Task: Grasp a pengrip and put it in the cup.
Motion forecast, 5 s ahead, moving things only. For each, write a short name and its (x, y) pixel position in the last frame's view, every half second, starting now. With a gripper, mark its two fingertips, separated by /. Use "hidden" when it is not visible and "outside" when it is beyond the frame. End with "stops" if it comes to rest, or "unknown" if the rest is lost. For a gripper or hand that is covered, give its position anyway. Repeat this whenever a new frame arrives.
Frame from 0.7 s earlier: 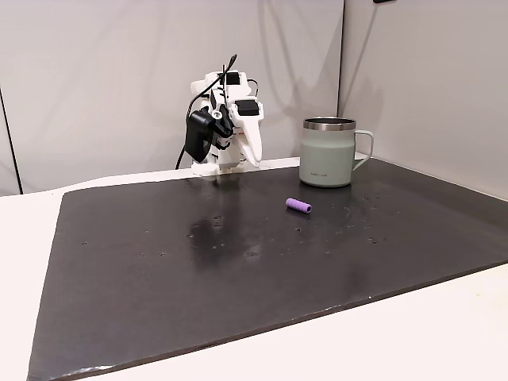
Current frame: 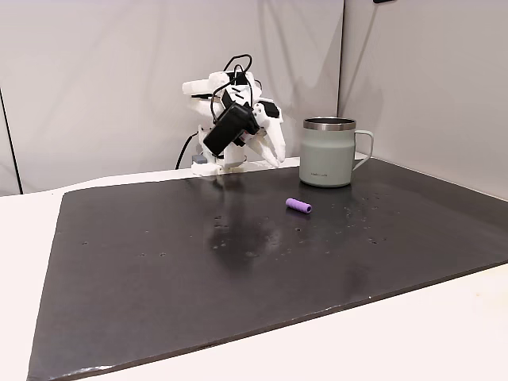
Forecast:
purple pen grip: (298, 206) (298, 206) (298, 206) (298, 206) (298, 206) (298, 206) (298, 206) (298, 206) (299, 206) (287, 186) (271, 143)
white robot gripper: (277, 167)/(283, 162) (268, 155)/(275, 152) (262, 148)/(270, 147) (268, 160)/(278, 158) (271, 170)/(292, 168) (272, 182)/(313, 178) (281, 205)/(325, 198) (286, 215)/(324, 208) (288, 212)/(310, 208) (279, 190)/(293, 186) (262, 147)/(276, 144)

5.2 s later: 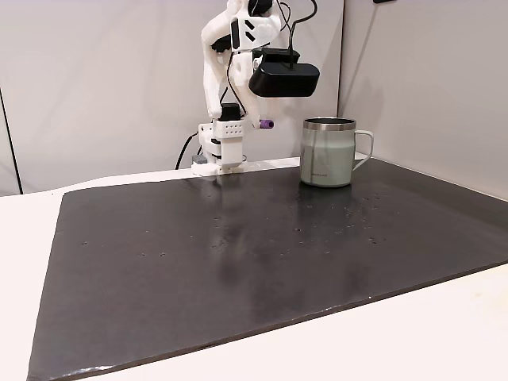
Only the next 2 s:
purple pen grip: (265, 124) (281, 114) (298, 105) (324, 97) hidden
white robot gripper: (256, 128)/(269, 125) (274, 119)/(285, 116) (292, 110)/(301, 107) (320, 104)/(329, 98) (331, 99)/(350, 87)

